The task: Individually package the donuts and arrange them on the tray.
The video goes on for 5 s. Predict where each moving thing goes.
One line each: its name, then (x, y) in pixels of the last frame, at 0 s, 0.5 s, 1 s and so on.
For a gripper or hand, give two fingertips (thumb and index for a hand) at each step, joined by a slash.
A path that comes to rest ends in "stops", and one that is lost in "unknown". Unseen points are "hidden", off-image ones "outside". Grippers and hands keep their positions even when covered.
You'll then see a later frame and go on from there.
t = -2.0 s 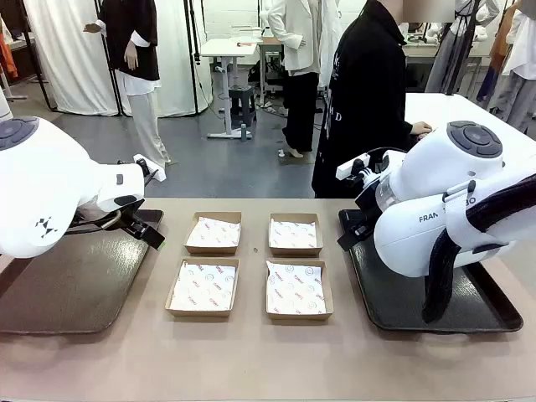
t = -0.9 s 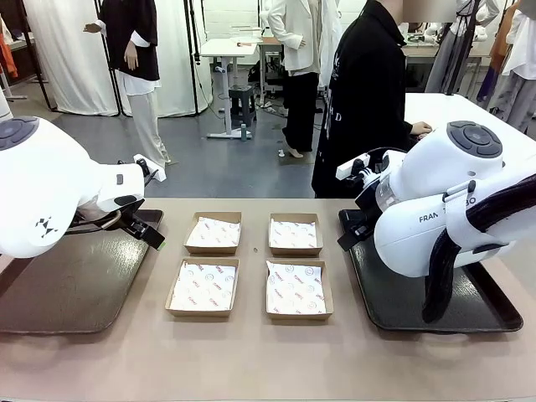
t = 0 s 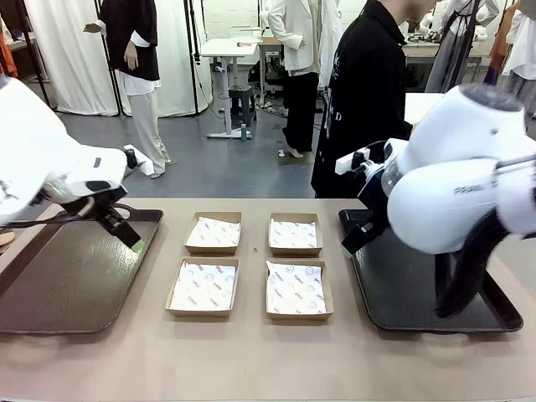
yellow frosted donut: hidden hidden (448, 137) (431, 143) (409, 145) (352, 144) (284, 143) (247, 155) (233, 163) (224, 178) (220, 186)
red frosted donut: hidden (453, 133) (447, 128) (442, 134) (431, 138) (382, 142) (321, 145) (286, 162) (279, 172) (276, 183) (272, 188)
chocolate sprinkle donut: hidden hidden (416, 138) (399, 138) (381, 136) (334, 133) (282, 130) (257, 142) (244, 147) (229, 158) (221, 164)
purple and white topped donut: hidden (424, 131) (416, 126) (410, 127) (402, 129) (361, 131) (316, 132) (295, 147) (286, 153) (276, 160) (270, 164)
small black serving tray: hidden (441, 141) (433, 136) (422, 140) (408, 142) (357, 142) (300, 143) (268, 159) (256, 167) (249, 178) (245, 184)
hand on the left: outside outside (435, 150)/(430, 158) (406, 145)/(404, 154) (376, 139)/(375, 151) (318, 136)/(316, 145) (255, 133)/(251, 141) (224, 142)/(221, 147) (206, 149)/(202, 153) (188, 164)/(184, 170) (180, 173)/(176, 179)
hand on the right: outside (420, 125)/(428, 125) (416, 119)/(424, 119) (426, 122)/(433, 123) (427, 128)/(433, 129) (389, 135)/(395, 137) (343, 140)/(348, 144) (321, 159)/(327, 165) (317, 166)/(324, 171) (312, 173)/(319, 177) (307, 175)/(314, 178)
robot's left gripper: (137, 249)/(114, 226) (79, 254)/(63, 227) (79, 253)/(62, 227) (76, 215)/(72, 227) (40, 195)/(46, 232) (6, 199)/(14, 239) (1, 200)/(8, 241) stops
robot's right gripper: (376, 233)/(347, 253) (434, 239)/(404, 262) (439, 239)/(409, 262) (447, 231)/(428, 219) (476, 248)/(476, 220) (508, 262)/(520, 234) (513, 262)/(523, 233) stops

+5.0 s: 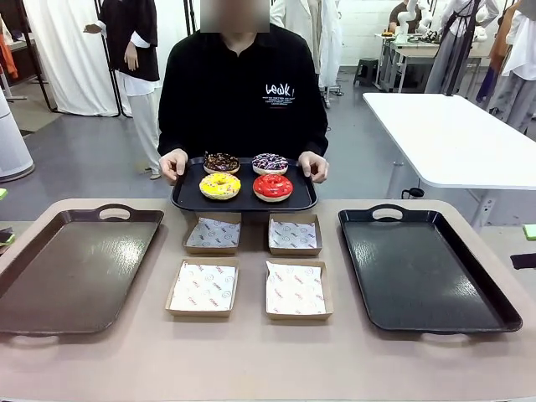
yellow frosted donut: (220, 186) (221, 186) (236, 177) (248, 169) stops
red frosted donut: (272, 188) (273, 188) (285, 179) (295, 171) stops
chocolate sprinkle donut: (221, 164) (222, 165) (235, 158) (247, 151) stops
purple and white topped donut: (270, 164) (270, 165) (281, 158) (290, 152) stops
small black serving tray: (245, 184) (245, 184) (259, 176) (270, 169) stops
hand on the left: (180, 173)/(176, 179) (183, 173)/(178, 179) (198, 166)/(193, 171) (212, 160)/(207, 165) stops
hand on the right: (307, 175)/(314, 178) (306, 176)/(313, 179) (315, 170)/(323, 174) (322, 165)/(331, 169) stops
robot's left gripper: (2, 200)/(9, 241) (7, 200)/(12, 240) (80, 191)/(59, 223) (157, 235)/(116, 245) (182, 267)/(141, 268) (188, 272)/(148, 272) (188, 272)/(147, 272) (186, 282)/(146, 278) (186, 285)/(162, 283) (188, 283)/(166, 282) (179, 282)/(176, 282)

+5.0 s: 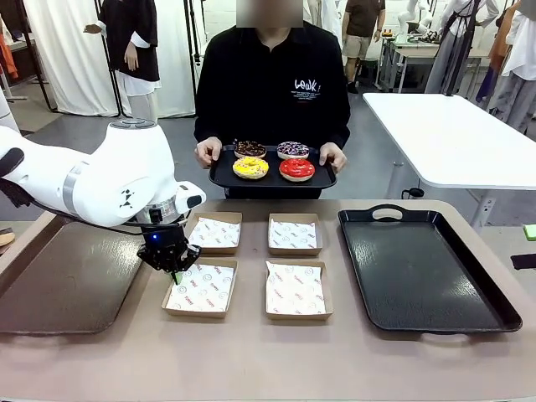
paper-lined cardboard box: (201, 288) (206, 278) (214, 227) (216, 204) (217, 204) (217, 203) (217, 203) (217, 204) (216, 205) (216, 206) (211, 206)
yellow frosted donut: (250, 168) (250, 167) (248, 167) (247, 165) (249, 166) (250, 168) (250, 151) (243, 164) (234, 183) (225, 202) (218, 206)
red frosted donut: (296, 169) (296, 169) (294, 170) (293, 168) (294, 169) (296, 169) (299, 168) (304, 168) (309, 168) (315, 168) (305, 167)
chocolate sprinkle donut: (250, 150) (249, 150) (249, 150) (248, 148) (250, 149) (252, 150) (253, 150) (257, 150) (261, 149) (266, 149) (257, 151)
purple and white topped donut: (292, 151) (291, 151) (291, 151) (291, 150) (292, 150) (293, 150) (295, 150) (299, 150) (304, 149) (308, 149) (299, 150)
small black serving tray: (272, 167) (271, 167) (271, 167) (269, 165) (271, 165) (272, 166) (276, 166) (280, 166) (285, 166) (290, 166) (281, 166)
hand on the left: (214, 159)/(209, 164) (214, 158)/(209, 163) (213, 157)/(209, 162) (218, 152)/(214, 160) (241, 157)/(235, 166) (265, 161)/(255, 173) (265, 146)/(254, 153) (254, 144)/(243, 150) (240, 145)/(229, 150) (226, 146)/(215, 151) (218, 154)/(217, 165)
hand on the right: (322, 164)/(331, 168) (322, 164)/(330, 168) (322, 164)/(330, 168) (324, 162)/(330, 167) (325, 162)/(331, 167) (327, 162)/(332, 166) (329, 161)/(335, 164) (333, 161)/(339, 164) (338, 161)/(344, 164) (343, 161)/(349, 164) (334, 160)/(340, 163)
robot's left gripper: (179, 282)/(176, 282) (180, 273)/(180, 273) (187, 220)/(186, 220) (190, 193)/(189, 193) stops

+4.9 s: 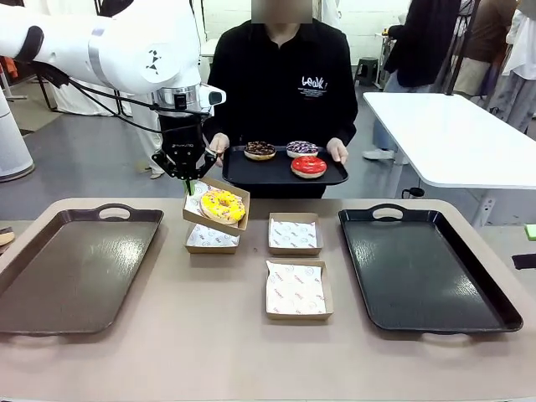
paper-lined cardboard box: (216, 206) (192, 203) (130, 227) (103, 237) (91, 241) (88, 241) (80, 244) (55, 261) (53, 269) (54, 269) (60, 273)
yellow frosted donut: (223, 206) (200, 204) (142, 229) (116, 239) (104, 243) (102, 243) (92, 247) (68, 263) (66, 271) (67, 271) (72, 275)
red frosted donut: (308, 167) (293, 168) (291, 171) (295, 165) (296, 162) (295, 159) (295, 157) (296, 158) (298, 159) stops
chocolate sprinkle donut: (260, 151) (245, 152) (242, 156) (247, 150) (249, 147) (249, 145) (249, 143) (251, 143) stops
purple and white topped donut: (302, 150) (287, 152) (286, 155) (290, 150) (291, 147) (291, 145) (291, 144) (292, 144) stops
small black serving tray: (284, 166) (268, 168) (265, 171) (270, 165) (271, 161) (271, 159) (271, 157) (273, 158) (274, 158) stops
hand on the left: (220, 153)/(220, 165) (209, 157)/(205, 164) (207, 162)/(202, 167) (212, 156)/(207, 161) (213, 152)/(209, 158) (213, 149)/(209, 155) (213, 147)/(209, 153) (215, 147)/(211, 153) (216, 148)/(212, 154) stops
hand on the right: (337, 160)/(343, 163) (322, 161)/(328, 164) (320, 163)/(327, 167) (325, 159)/(331, 162) (326, 156)/(332, 160) (325, 155)/(331, 160) (325, 154)/(331, 159) (327, 154)/(333, 159) stops
robot's left gripper: (191, 192)/(191, 192) (170, 189)/(169, 189) (103, 213)/(103, 213) (68, 229)/(67, 229) (65, 229)/(64, 229) (65, 229)/(65, 229) (54, 231)/(53, 231) (24, 248)/(24, 248) (25, 257)/(24, 257) (25, 257)/(24, 257) (31, 261)/(31, 261)
robot's right gripper: (514, 263)/(525, 234) (488, 237)/(486, 209) (416, 202)/(386, 179) (376, 236)/(340, 220) (369, 241)/(334, 225) (370, 241)/(334, 224) (365, 257)/(325, 245) (349, 275)/(305, 266) (346, 280)/(304, 272) (346, 280)/(304, 273) (347, 286)/(305, 281)

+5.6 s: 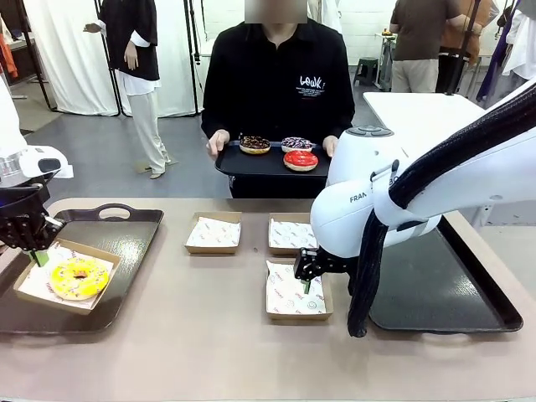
paper-lined cardboard box: (68, 276) (76, 279) (80, 283) (80, 287) (80, 292) stops
paper-lined cardboard box: (298, 290) (298, 290) (298, 290) (298, 290) (298, 290) (298, 290) (297, 289) (307, 242) (313, 200) (305, 190) (301, 185)
yellow frosted donut: (79, 279) (87, 281) (90, 286) (91, 289) stops
hand on the left: (219, 150)/(215, 156) (220, 149)/(215, 155) (220, 148)/(215, 154) (219, 148)/(214, 154) (219, 148)/(214, 155) (219, 148)/(214, 155) (219, 150)/(214, 156) (219, 150)/(214, 156) (221, 148)/(215, 155) (228, 143)/(219, 154) (276, 150)/(269, 160)
robot's left gripper: (41, 265)/(40, 265) (51, 266)/(51, 266) (53, 273)/(53, 273) (65, 275)/(44, 274) (67, 275)/(43, 274) (74, 272)/(34, 270) (75, 267)/(31, 265) (57, 220)/(25, 237) outside outside outside
robot's right gripper: (348, 293)/(306, 290) (347, 293)/(306, 290) (348, 294)/(306, 291) (339, 300)/(315, 298) (328, 300)/(324, 299) (326, 299)/(326, 299) (326, 298)/(325, 298) (334, 257)/(334, 257) (346, 199)/(345, 199) (332, 189)/(331, 189) (329, 188)/(328, 188)

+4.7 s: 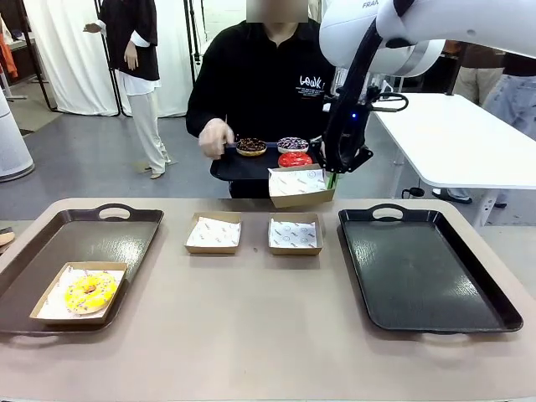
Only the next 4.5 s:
paper-lined cardboard box: (301, 186) (301, 185) (301, 185) (301, 185) (301, 186) (301, 187) (301, 187) (301, 187) (343, 196) (411, 214)
red frosted donut: (295, 162) (292, 162) (289, 150) (293, 161) (299, 179) (301, 182) (301, 182) (301, 182) (341, 192) (404, 211)
chocolate sprinkle donut: (251, 147) (249, 148) (250, 148) (251, 150) (251, 152) (245, 152) (236, 152) (226, 152) (235, 150) (249, 149)
purple and white topped donut: (292, 146) (291, 147) (291, 147) (292, 148) (294, 148) (287, 150) (278, 150) (269, 149) (278, 149) (292, 149)
small black serving tray: (272, 162) (271, 162) (272, 162) (275, 164) (276, 166) (269, 167) (259, 167) (248, 166) (257, 165) (272, 164)
hand on the left: (231, 141)/(221, 153) (306, 157)/(301, 164) (305, 145)/(297, 154) (309, 156)/(299, 165) (309, 163)/(299, 176) (230, 156)/(215, 174) (202, 156)/(190, 169) (191, 158)/(186, 164) (199, 157)/(195, 163) (214, 155)/(209, 161)
hand on the right: (327, 157)/(333, 161) (324, 156)/(331, 160) (324, 156)/(330, 160) (326, 156)/(333, 160) (328, 156)/(335, 161) (324, 157)/(331, 161) (315, 157)/(322, 162) (305, 158)/(312, 162) (314, 158)/(321, 163) (329, 160)/(336, 164)
robot's left gripper: outside outside outside outside outside outside outside outside outside (70, 149)/(37, 179)
robot's right gripper: (331, 188)/(330, 188) (329, 188)/(328, 188) (329, 187)/(328, 187) (329, 187)/(328, 187) (329, 187)/(328, 187) (329, 187)/(328, 187) (329, 187)/(328, 187) (329, 187)/(328, 187) (372, 190)/(372, 190) (443, 212)/(442, 212)

